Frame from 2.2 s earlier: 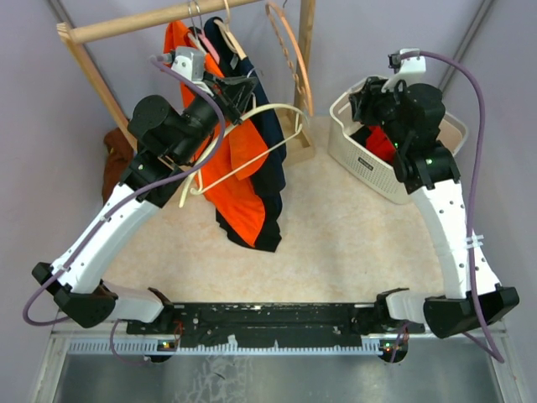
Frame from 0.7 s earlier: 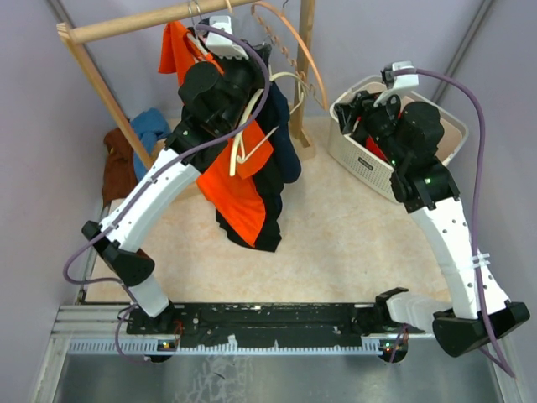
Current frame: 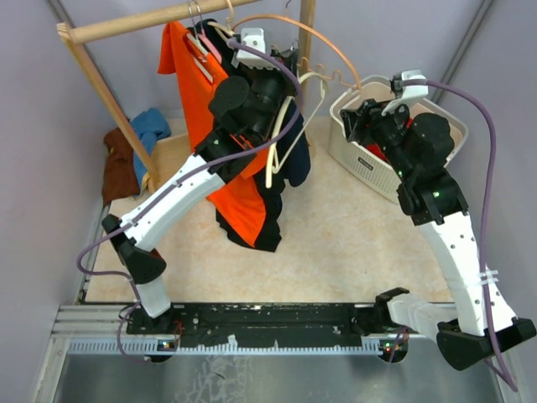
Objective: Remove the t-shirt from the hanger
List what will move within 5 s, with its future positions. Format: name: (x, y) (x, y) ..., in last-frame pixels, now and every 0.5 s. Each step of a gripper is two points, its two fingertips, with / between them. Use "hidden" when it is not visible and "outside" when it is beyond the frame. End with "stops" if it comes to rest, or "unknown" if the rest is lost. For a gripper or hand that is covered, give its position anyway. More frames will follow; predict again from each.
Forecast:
pale yellow hanger: (294, 122) (303, 147) (308, 142) (312, 138) (310, 135) (311, 133) (310, 131) (310, 128) (308, 125) (307, 118) (307, 120)
robot's left gripper: (298, 50)/(298, 50) (300, 75)/(300, 75) (294, 67)/(294, 67) (305, 69)/(305, 69) (301, 65)/(301, 65) (305, 67)/(305, 67) (304, 63)/(304, 63) (305, 66)/(305, 66) (304, 65)/(304, 65) (311, 68)/(311, 68) (310, 70)/(310, 71)
robot's right gripper: (342, 109)/(361, 106) (344, 120)/(364, 116) (348, 132)/(366, 125) (350, 145)/(368, 137) (345, 153)/(362, 143) (335, 161)/(350, 152) (328, 165)/(342, 156) (325, 166)/(338, 158) (321, 162)/(330, 157) (326, 158)/(330, 156) (328, 157)/(331, 155)

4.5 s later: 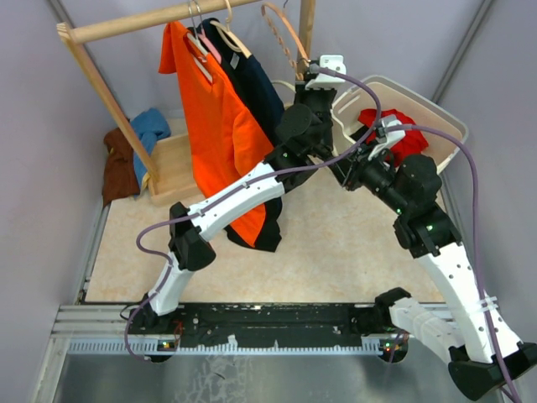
pale yellow hanger: (307, 118) (307, 120) (301, 117) (287, 107) (278, 79) (276, 51) (272, 43) (271, 49) stops
robot's left gripper: (311, 69)/(311, 69) (309, 71)/(311, 71) (296, 65)/(316, 67) (264, 61)/(293, 65) (216, 68)/(259, 75) (188, 63)/(232, 71) (164, 68)/(204, 70) (151, 70)/(187, 68) (158, 78)/(191, 78) (156, 81)/(191, 84) (163, 84)/(196, 89)
robot's right gripper: (326, 158)/(330, 156) (328, 157)/(331, 156) (324, 147)/(327, 146) (319, 135)/(322, 135) (302, 106)/(306, 105) (302, 80)/(305, 79) (289, 74)/(292, 72) (287, 78)/(301, 73) (285, 57)/(299, 50) (236, 66)/(249, 59) (241, 66)/(255, 59)

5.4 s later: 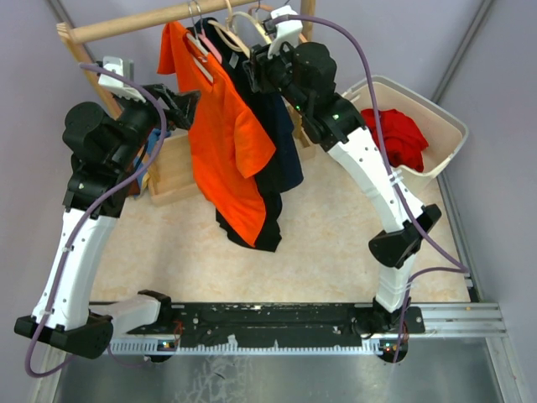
tan wooden hanger: (234, 47) (234, 47) (239, 44) (244, 41) (249, 38) (260, 51) (272, 66) (279, 72) (285, 74) (287, 74) (289, 76)
navy t-shirt: (265, 113) (266, 113) (267, 111) (269, 109) (270, 107) (280, 120) (290, 135) (297, 143) (302, 146) stops
robot's left gripper: (165, 86)/(197, 91) (166, 85)/(199, 91) (167, 85)/(199, 91) (173, 84)/(204, 91) (178, 77)/(208, 86) (186, 56)/(214, 63) (220, 52)/(250, 60) (224, 54)/(257, 59) (235, 51)/(264, 57) (257, 56)/(257, 56) (291, 79)/(291, 79)
robot's right gripper: (244, 64)/(259, 57) (245, 67)/(258, 61) (247, 66)/(252, 64) (248, 64)/(254, 62) (261, 59)/(267, 57) (278, 86)/(284, 83) (295, 104)/(301, 100) (308, 110)/(314, 106) (311, 114)/(317, 110) (311, 114)/(317, 110) (308, 110)/(314, 107)

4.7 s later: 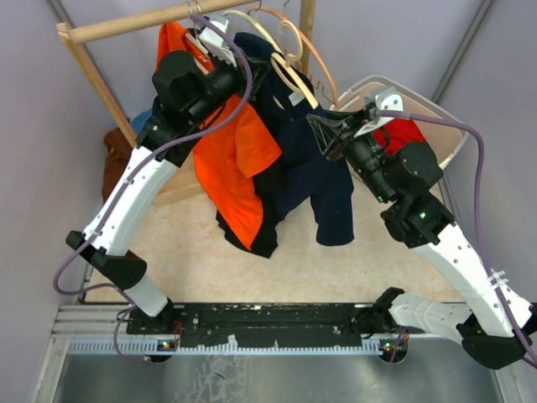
tan wooden hanger: (289, 75) (289, 78) (290, 79) (289, 79) (287, 81) (288, 82) (289, 85) (290, 83) (289, 81) (289, 84) (291, 95)
navy t-shirt: (305, 149) (301, 147) (302, 147) (302, 148) (300, 149) (300, 150) (298, 155) (300, 152) (299, 152) (301, 156) (298, 164)
robot's left gripper: (272, 64)/(272, 64) (283, 78)/(292, 85) (260, 58)/(285, 78) (281, 50)/(305, 73) (288, 43)/(307, 65) (299, 52)/(306, 60) (298, 48)/(298, 48) (287, 35)/(287, 35) (282, 29)/(282, 29) (278, 26)/(278, 26) (272, 26)/(272, 26)
robot's right gripper: (310, 112)/(317, 109) (305, 110)/(311, 107) (307, 109)/(314, 106) (305, 110)/(311, 107) (301, 115)/(307, 112) (302, 115)/(308, 112) (298, 115)/(314, 107) (314, 131)/(337, 118) (315, 159)/(334, 150) (331, 170)/(331, 170) (332, 192)/(333, 192)

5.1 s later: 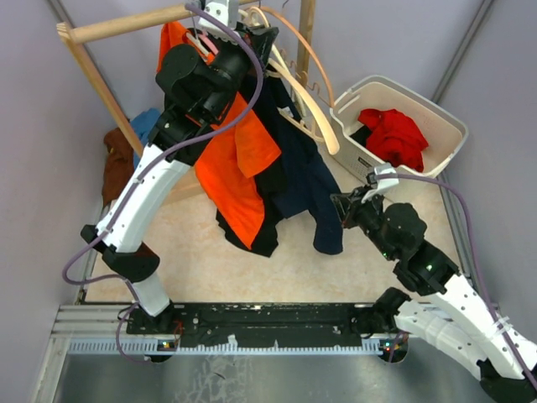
tan wooden hanger: (291, 97) (288, 112) (281, 134) (275, 151) (270, 160) (262, 169) (251, 176) (230, 186) (245, 171) (260, 164) (274, 157)
navy t-shirt: (297, 165) (288, 165) (276, 165) (283, 169) (284, 170) (286, 170) (289, 166) (296, 166) (316, 157) (364, 145) (387, 131)
robot's left gripper: (272, 26)/(272, 26) (271, 35)/(271, 35) (281, 62)/(281, 62) (281, 83)/(281, 83) (284, 95)/(284, 95) (283, 109)/(283, 109) (266, 117)/(266, 117) (230, 130)/(230, 130) (245, 108)/(245, 108) (263, 100)/(263, 100) (280, 89)/(280, 89)
robot's right gripper: (333, 194)/(333, 193) (320, 192)/(329, 189) (310, 163)/(323, 155) (283, 134)/(297, 123) (277, 125)/(284, 119) (282, 117)/(283, 116) (295, 105)/(296, 105) (306, 96)/(307, 96) (350, 80)/(351, 80) outside outside

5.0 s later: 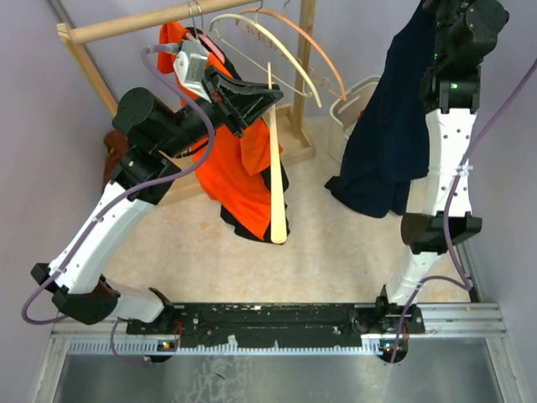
tan wooden hanger: (275, 156) (277, 157) (272, 163) (262, 169) (260, 167) (261, 163) (260, 160) (258, 158) (258, 159) (259, 159) (263, 155)
navy t-shirt: (389, 130) (378, 151) (373, 159) (377, 147) (380, 143) (381, 141) (382, 141) (378, 148) (375, 150) (401, 109) (385, 121)
robot's left gripper: (280, 89)/(280, 89) (284, 94)/(284, 94) (276, 98)/(276, 98) (259, 106)/(259, 106) (258, 109)/(258, 109) (258, 104)/(258, 104) (256, 101)/(256, 101) (253, 98)/(253, 98) (254, 99)/(254, 99) (256, 100)/(256, 100) (261, 96)/(261, 96)
robot's right gripper: outside (405, 44)/(411, 45) (356, 106)/(380, 106) (330, 175)/(352, 173) (330, 186)/(355, 189) (326, 189)/(349, 192) (332, 188)/(340, 189) (348, 182)/(348, 182) (394, 109)/(395, 109) (442, 15)/(442, 15) (419, 51)/(421, 51)

